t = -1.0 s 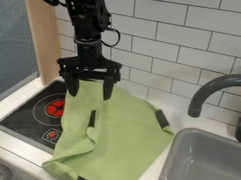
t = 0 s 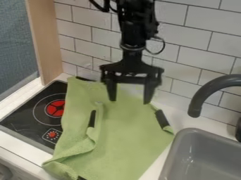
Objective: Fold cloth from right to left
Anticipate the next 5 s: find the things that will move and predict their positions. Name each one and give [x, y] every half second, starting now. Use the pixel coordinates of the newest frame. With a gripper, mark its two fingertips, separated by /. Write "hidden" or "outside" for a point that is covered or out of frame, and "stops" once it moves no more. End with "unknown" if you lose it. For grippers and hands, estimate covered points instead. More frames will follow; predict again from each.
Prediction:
green cloth: [109, 133] [109, 133] [109, 133] [109, 133] [109, 133] [110, 133] [112, 132] [113, 131] [110, 132] [103, 136] [97, 137]
black robot gripper: [113, 101]/[146, 104] [132, 106]/[163, 106] [148, 113]/[175, 111] [151, 123]/[178, 121] [157, 128]/[178, 126] [163, 128]/[172, 127] [165, 124]/[171, 122] [165, 114]/[172, 112] [148, 109]/[155, 107] [113, 110]/[120, 109] [92, 113]/[99, 114]

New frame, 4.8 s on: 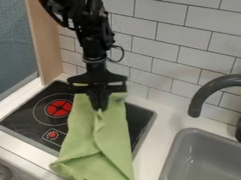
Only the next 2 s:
black robot gripper: [96, 110]/[103, 110] [86, 118]/[93, 118] [75, 121]/[96, 122] [70, 110]/[99, 110] [68, 103]/[100, 103]

